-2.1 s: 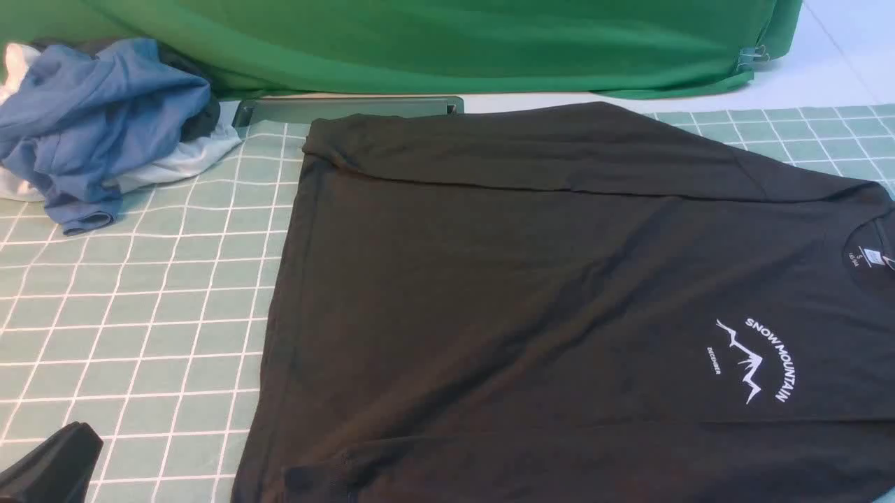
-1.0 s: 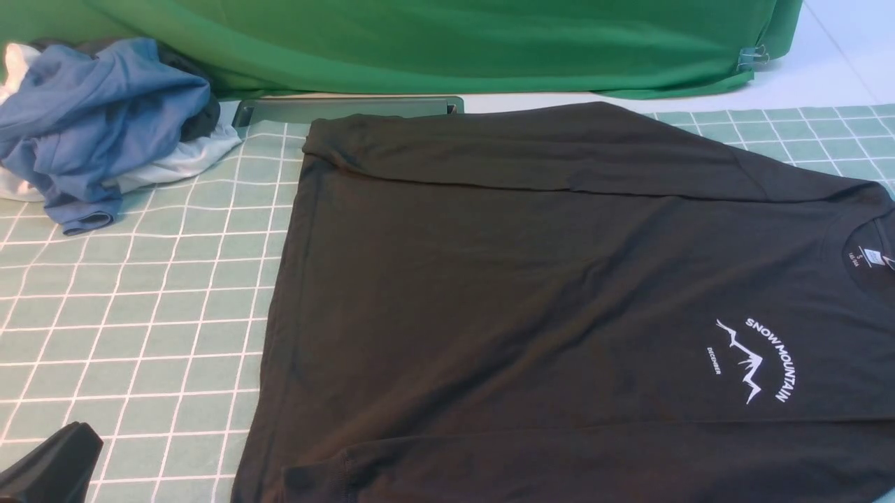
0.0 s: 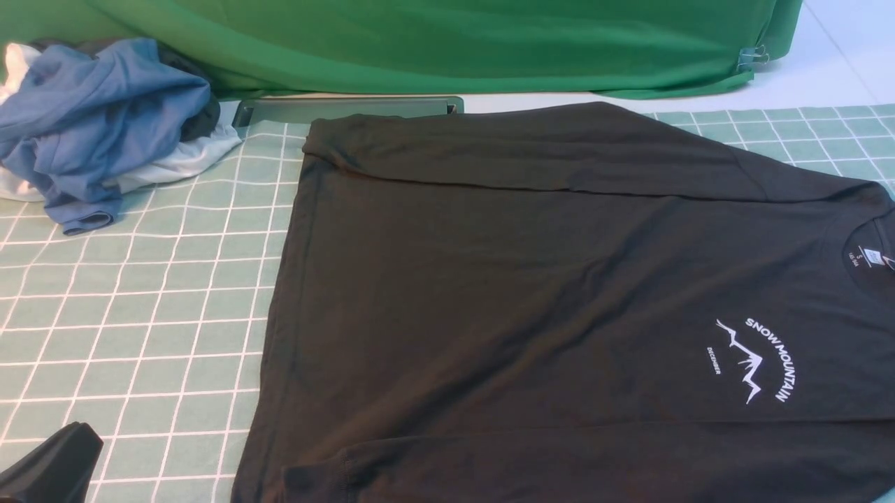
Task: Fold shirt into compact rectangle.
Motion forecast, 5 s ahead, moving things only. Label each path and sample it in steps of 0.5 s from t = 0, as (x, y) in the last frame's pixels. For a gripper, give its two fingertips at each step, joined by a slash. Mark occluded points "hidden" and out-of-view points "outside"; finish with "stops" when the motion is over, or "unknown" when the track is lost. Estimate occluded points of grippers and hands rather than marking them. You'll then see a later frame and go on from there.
robot's left gripper: (81, 437)/(83, 437) (79, 437)/(81, 437) (78, 437)/(81, 437) (91, 408)/(90, 406) (81, 402)/(80, 401) (184, 340)/(185, 339) outside (272, 487)/(326, 483) (295, 468)/(344, 465) (299, 491)/(325, 492) (313, 482)/(334, 481)
robot's right gripper: outside outside outside outside outside outside (876, 356)/(880, 355) (868, 354)/(874, 353) (862, 381)/(870, 380) stops

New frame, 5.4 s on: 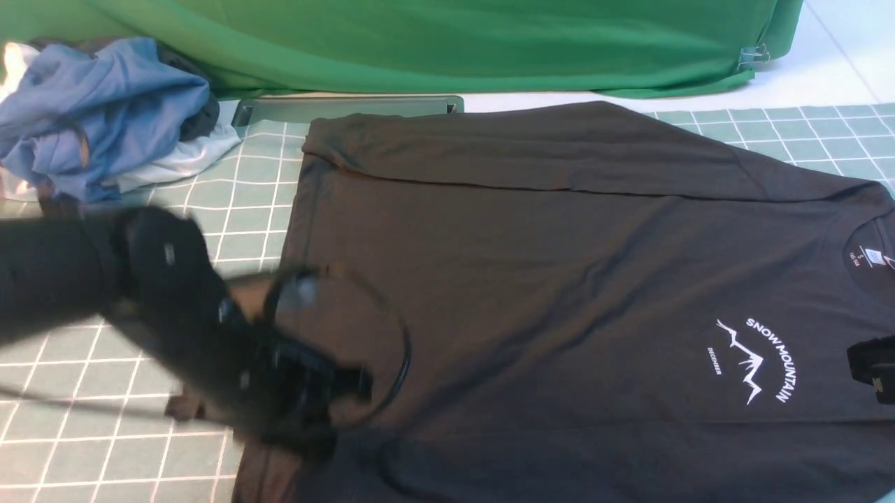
black long-sleeved shirt: (573, 321) (562, 307) (557, 299) (557, 299) (557, 299) (557, 299) (557, 299) (557, 299) (554, 305) stops
robot's left gripper: (335, 450)/(338, 450) (342, 195)/(345, 194) (345, 211)/(348, 211) (318, 153)/(350, 142) (350, 158)/(382, 140) (364, 158)/(389, 141) (375, 146)/(377, 145) (364, 29)/(366, 28) (343, 93)/(345, 92) (321, 286)/(324, 285) (299, 253)/(348, 233)
robot's right gripper: (860, 369)/(873, 367) (859, 362)/(874, 360) (859, 339)/(877, 337) (858, 338)/(878, 336) (856, 337)/(880, 334) (855, 336)/(882, 334) (854, 334)/(883, 332) (854, 331)/(884, 328) stops

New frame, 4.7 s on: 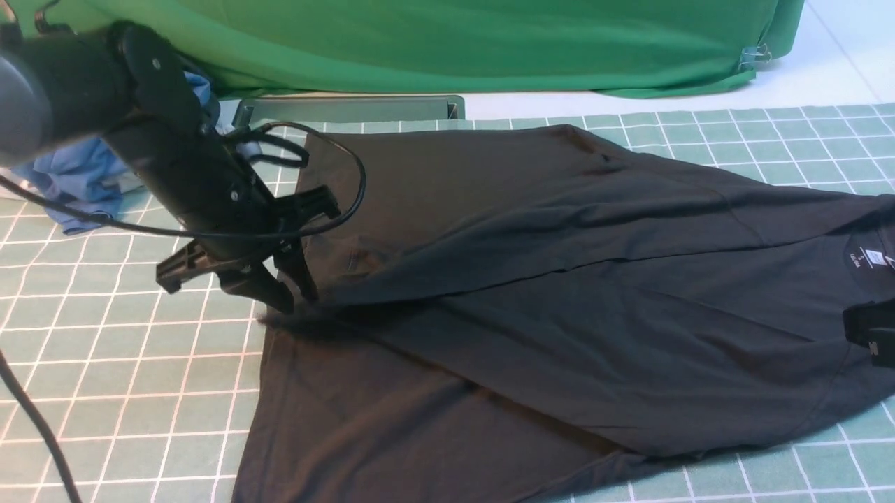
robot's left gripper: (311, 299)/(327, 293) (313, 288)/(362, 271) (301, 258)/(303, 258) (251, 321)/(262, 318) (219, 491)/(284, 480) outside outside/(308, 495) outside outside/(300, 498) outside (277, 467)/(278, 467)

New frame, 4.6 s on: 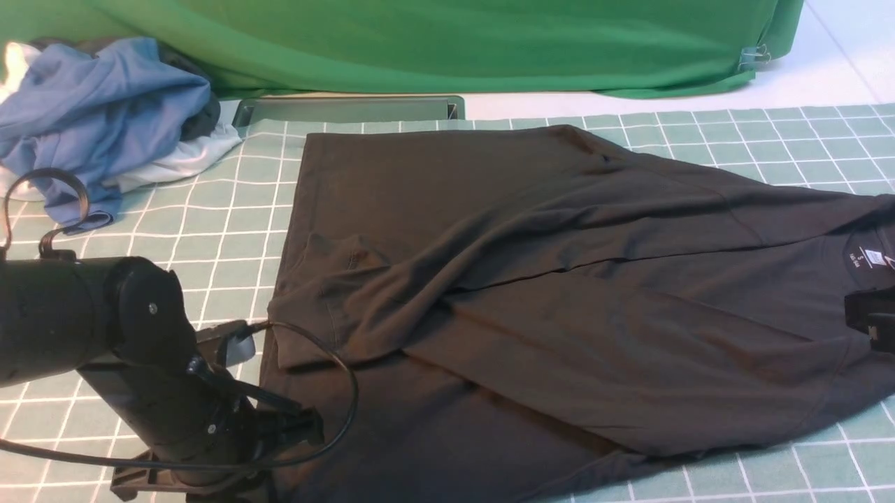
black long-sleeved shirt: (554, 309) (554, 309) (554, 309) (554, 309) (554, 309) (554, 309) (565, 335) (565, 335) (565, 335) (565, 335) (568, 342)
robot's left gripper: outside (272, 470)/(274, 470) (248, 469)/(250, 469) (235, 461)/(236, 461) (235, 461)/(237, 460) (237, 456)/(239, 455) (218, 488)/(220, 488) outside outside outside outside
robot's right gripper: (853, 315)/(883, 313) (850, 330)/(882, 324) outside/(779, 440) (712, 481)/(743, 417) (685, 467)/(714, 404) (696, 465)/(702, 449) (748, 489)/(754, 479) (741, 485)/(746, 475) (732, 480)/(738, 470) (731, 479)/(736, 470) (755, 494)/(761, 485)

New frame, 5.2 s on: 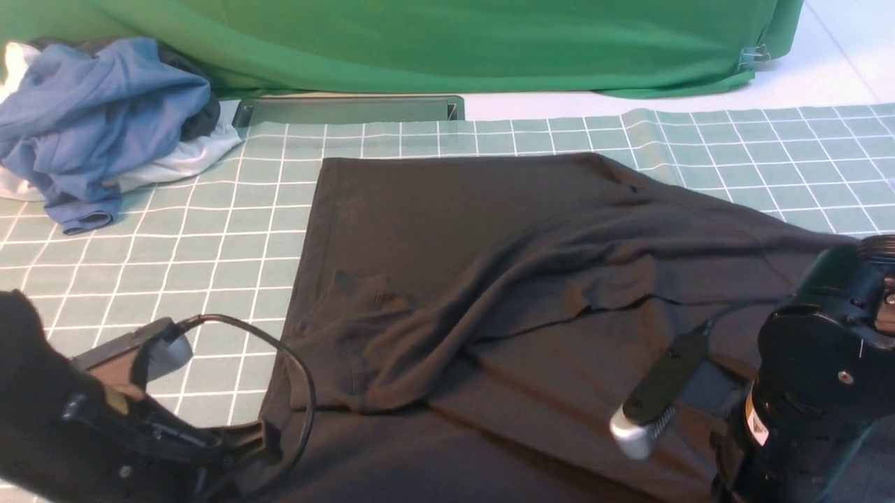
black long-sleeved shirt: (571, 349) (573, 356) (573, 319) (580, 291) (575, 272) (571, 253) stops
robot's left gripper: outside (265, 461)/(268, 460) (294, 300)/(297, 299) (331, 234)/(333, 233) (319, 186)/(322, 185) (321, 178)/(323, 177) (308, 135)/(336, 119) (319, 180)/(334, 175) (323, 145)/(324, 145) (316, 114)/(318, 113) (313, 90)/(315, 89)
robot's right gripper: outside outside (745, 415)/(754, 410) (699, 282)/(707, 278) (659, 209)/(666, 205) (636, 187)/(646, 182) (662, 130)/(674, 124) (604, 203)/(606, 202) (635, 92)/(637, 91) (834, 126)/(837, 126) outside

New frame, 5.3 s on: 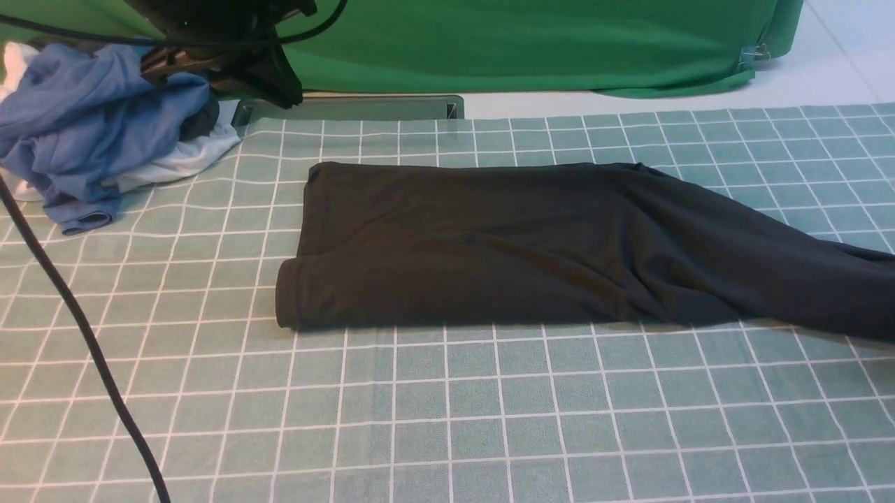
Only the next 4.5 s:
black long-sleeved shirt: (571, 253) (575, 251) (576, 250) (576, 250) (585, 251) (609, 252) (582, 247) (503, 249) (489, 251) (489, 251)
robot's left gripper: (315, 89)/(317, 89) (319, 88)/(320, 88) (315, 89)/(317, 89) (315, 89)/(316, 88) (311, 91)/(313, 90) (289, 70)/(291, 70) (233, 185)/(234, 185) (208, 184)/(209, 183) (241, 166)/(242, 166) (247, 195)/(248, 195)
robot's right gripper: outside outside outside outside outside outside (701, 132)/(711, 133) (366, 194)/(376, 196) (326, 212)/(360, 217) (513, 183)/(568, 182)

